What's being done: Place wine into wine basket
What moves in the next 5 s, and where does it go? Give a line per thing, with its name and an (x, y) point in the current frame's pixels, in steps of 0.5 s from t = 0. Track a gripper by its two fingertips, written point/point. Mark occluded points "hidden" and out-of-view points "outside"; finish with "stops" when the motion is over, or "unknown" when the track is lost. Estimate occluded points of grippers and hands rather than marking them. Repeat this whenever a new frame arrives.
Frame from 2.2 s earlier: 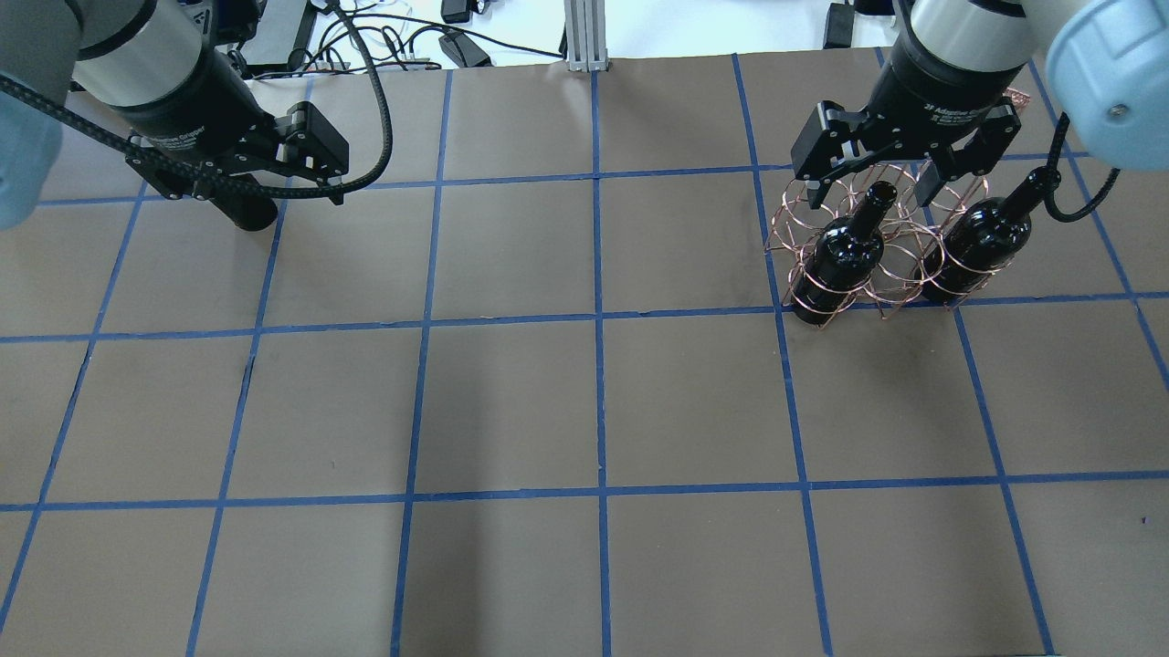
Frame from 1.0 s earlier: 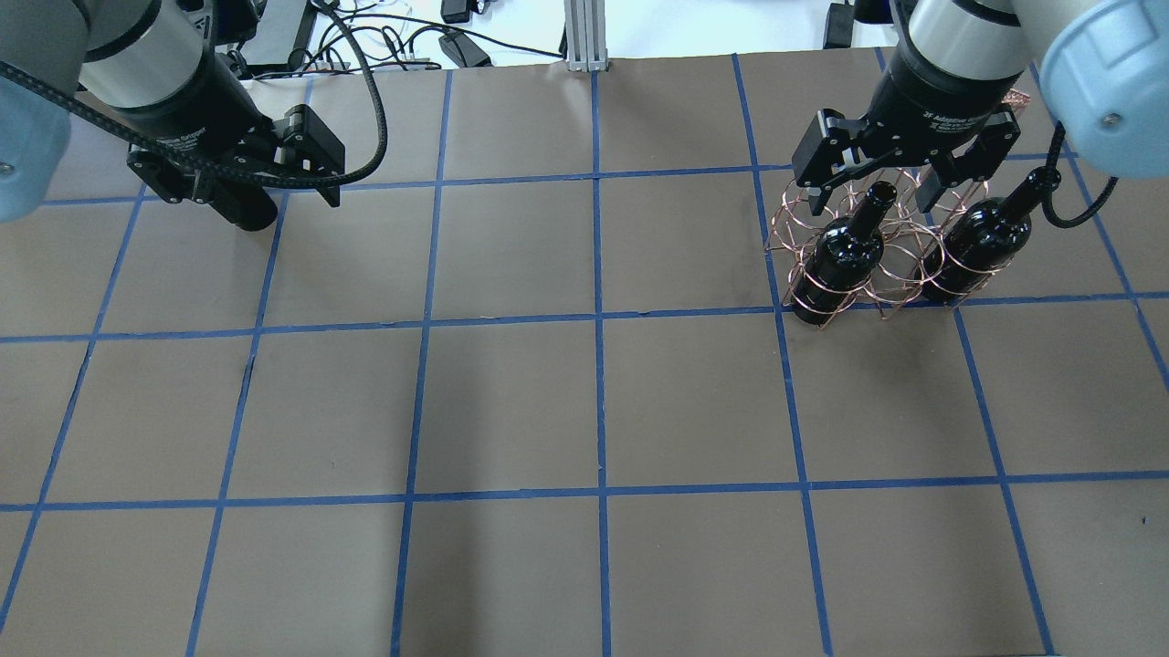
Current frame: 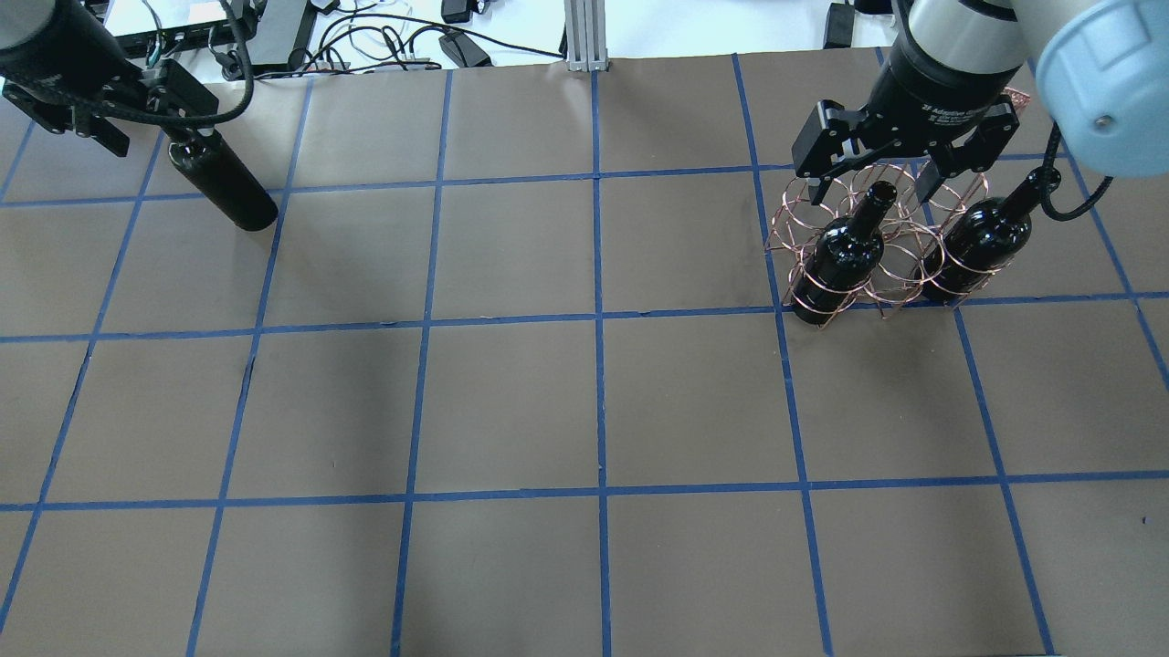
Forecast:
dark wine bottle: (217, 173) (217, 173) (217, 173) (217, 173) (217, 173) (217, 173) (217, 173) (218, 173) (219, 172) (260, 168) (378, 190)
robot's left gripper: (126, 149)/(212, 146) (92, 116)/(171, 118) (115, 98)/(185, 101) (120, 98)/(188, 101) (121, 104)/(186, 106) (140, 110)/(195, 110) (144, 115)/(193, 115) (151, 117)/(189, 117) (163, 125)/(185, 124) (185, 105)/(209, 103) (330, 125)/(357, 124)

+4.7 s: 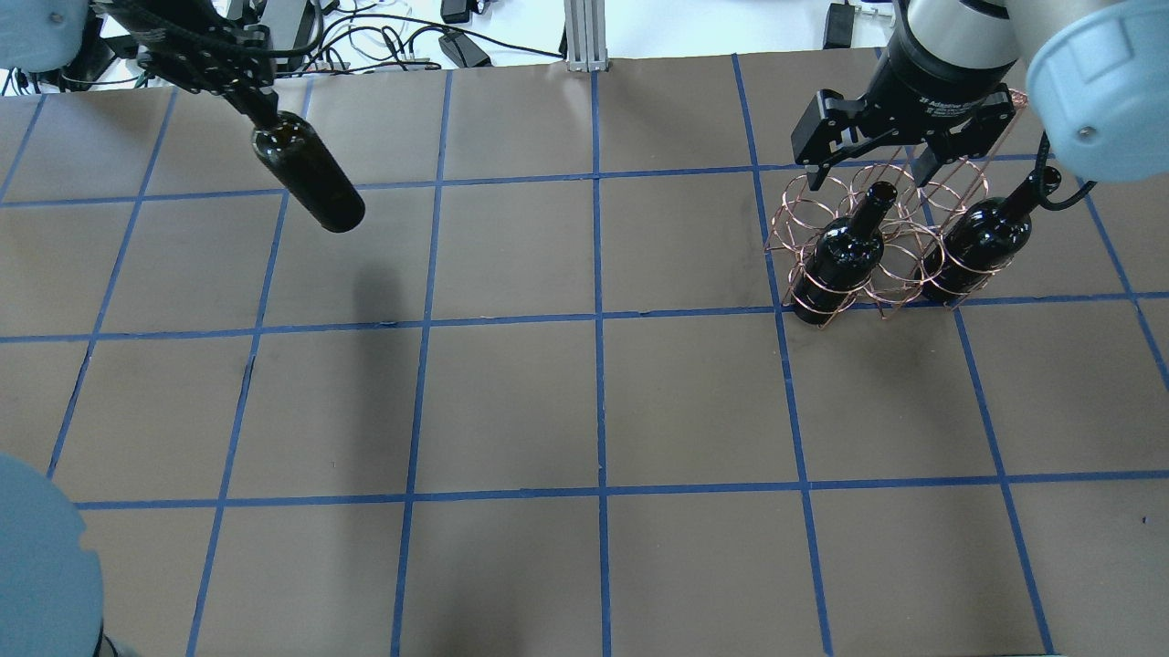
dark wine bottle: (303, 166) (435, 209) (488, 247) (531, 284) (557, 309) (557, 316) stops
robot's left gripper: (243, 107)/(269, 105) (397, 151)/(424, 150) (535, 240)/(563, 240) (544, 257)/(572, 258) (529, 259)/(557, 261) (530, 264)/(558, 266) (523, 261)/(570, 262) (452, 205)/(533, 193) (311, 132)/(396, 114) (169, 137)/(253, 123) (136, 153)/(219, 139)
robot's right gripper: (816, 182)/(913, 179) (819, 183)/(916, 180) (819, 183)/(917, 181) (819, 182)/(917, 180) (820, 183)/(917, 180) (819, 183)/(917, 180) (818, 182)/(916, 180) (775, 191)/(871, 190) (635, 220)/(728, 223) (513, 240)/(599, 247) (507, 263)/(589, 269)

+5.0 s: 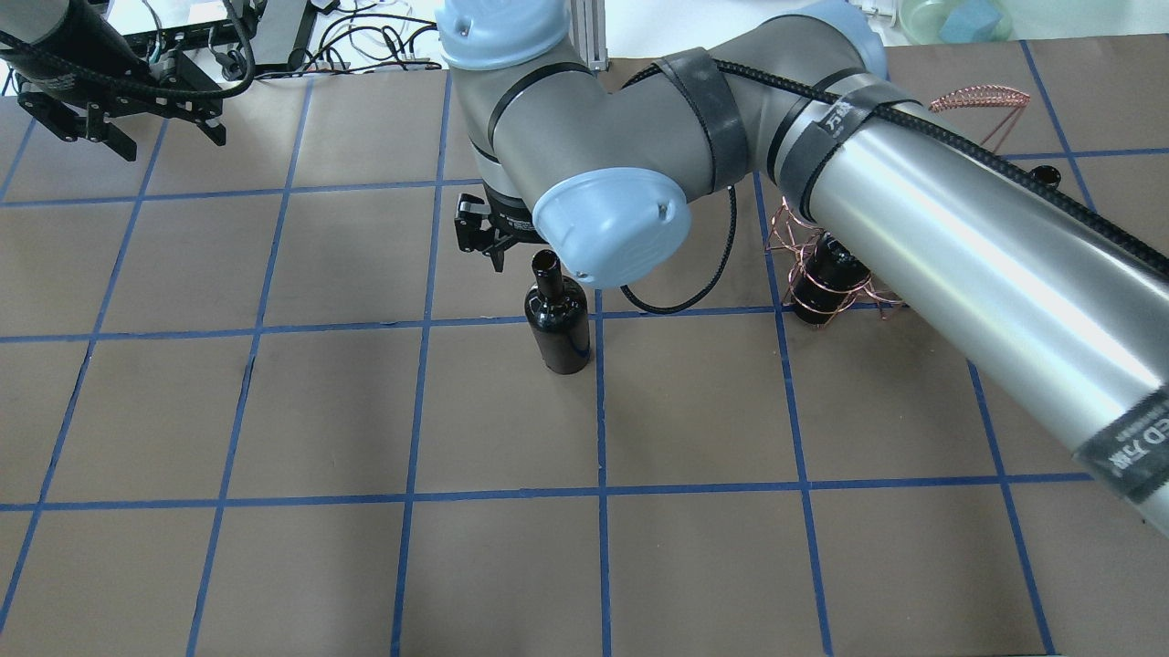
dark wine bottle: (557, 319) (557, 319) (557, 319) (557, 319) (557, 319) (558, 319) (583, 299) (760, 303) (956, 278) (1013, 220) (980, 198)
robot's left gripper: (136, 153)/(219, 139) (139, 163)/(221, 149) (141, 167)/(223, 153) (143, 178)/(224, 165) stops
robot's right gripper: (506, 263)/(589, 269) (520, 287)/(599, 290) (516, 269)/(588, 274) (523, 279)/(585, 283) (526, 283)/(583, 286) (542, 292)/(570, 293) (566, 267)/(596, 269) (734, 259)/(772, 258) (1012, 227)/(1054, 218) (1053, 160)/(1091, 152) (1006, 134)/(1040, 125)

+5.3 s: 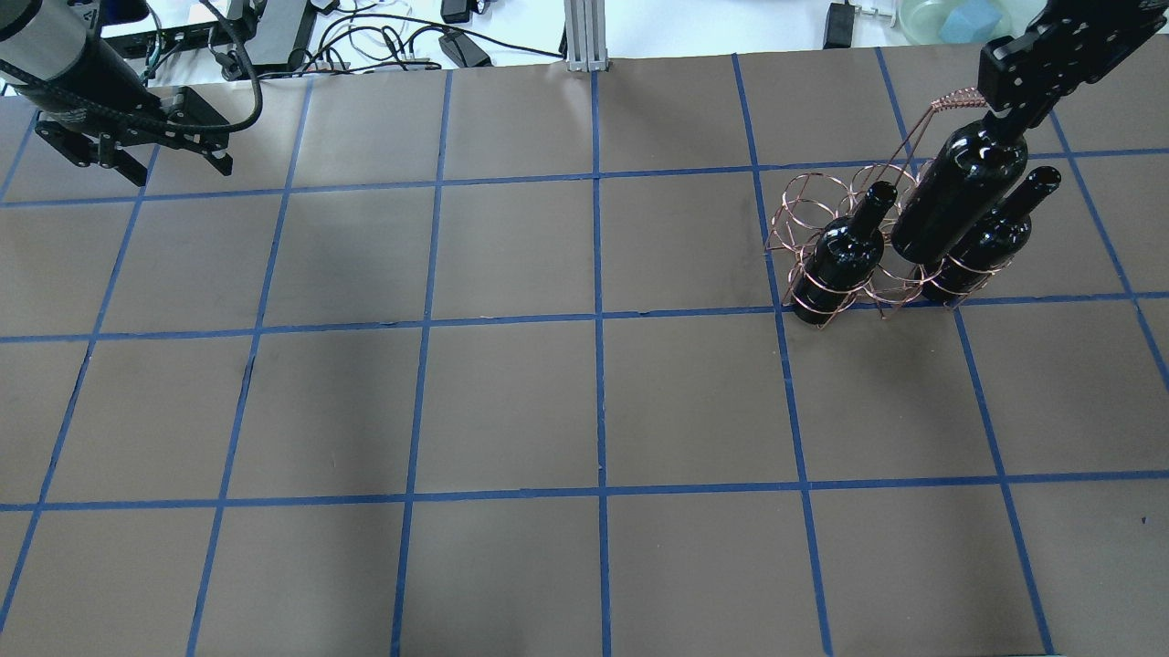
dark wine bottle: (963, 186) (947, 187) (941, 190) (944, 195) (943, 199) (939, 204) (932, 213) (926, 221) (918, 230) (912, 238) (909, 244)
robot's left gripper: (146, 179)/(226, 169) (147, 180)/(226, 170) (147, 180)/(226, 170) (147, 179)/(227, 168) (146, 178)/(226, 168) (148, 180)/(228, 170) (155, 189)/(234, 179) (158, 186)/(237, 176) (190, 165)/(275, 158) (249, 174)/(338, 168) (281, 197)/(371, 191)
robot's right gripper: (994, 130)/(1026, 121) (976, 133)/(1005, 123) (970, 137)/(998, 128) (973, 141)/(1002, 132) (971, 144)/(999, 135) (969, 150)/(997, 142) (956, 161)/(983, 153) (949, 168)/(975, 160) (939, 183)/(964, 175) (931, 194)/(956, 187) (927, 201)/(951, 194)

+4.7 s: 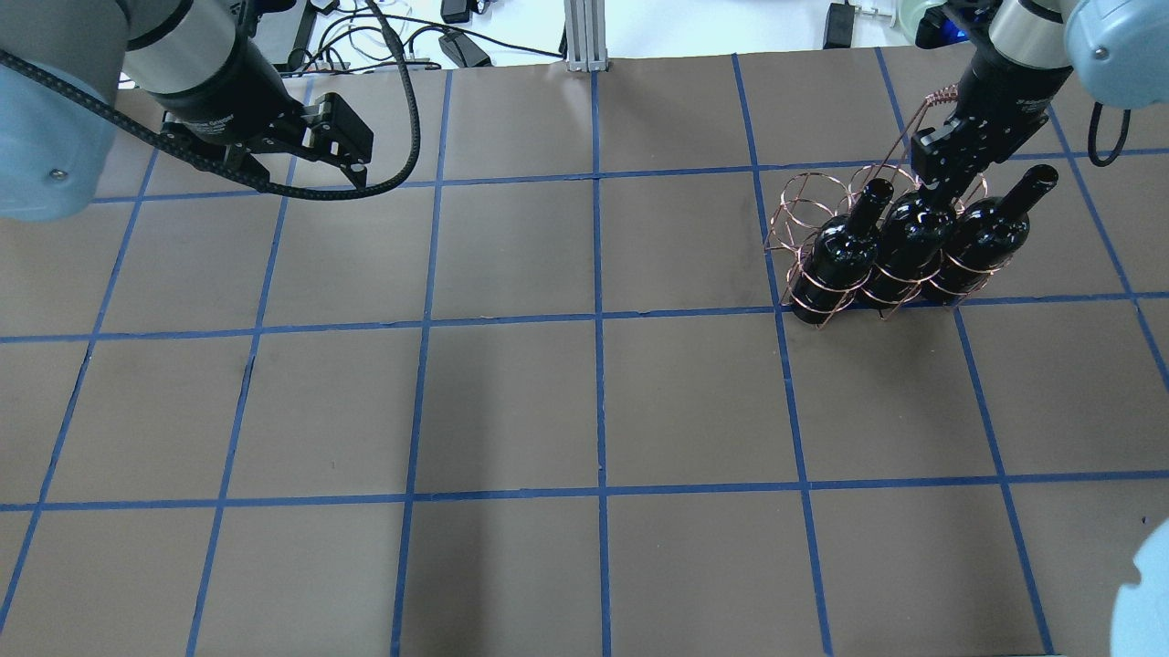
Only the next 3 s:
robot's left gripper: (271, 185)/(360, 181) (286, 205)/(376, 197) (287, 222)/(378, 215) (285, 226)/(376, 219) stops
robot's right gripper: (928, 198)/(953, 191) (927, 203)/(951, 196) (925, 205)/(951, 198) (924, 160)/(1005, 146) (885, 162)/(986, 157) (826, 180)/(932, 180) (815, 183)/(919, 184)

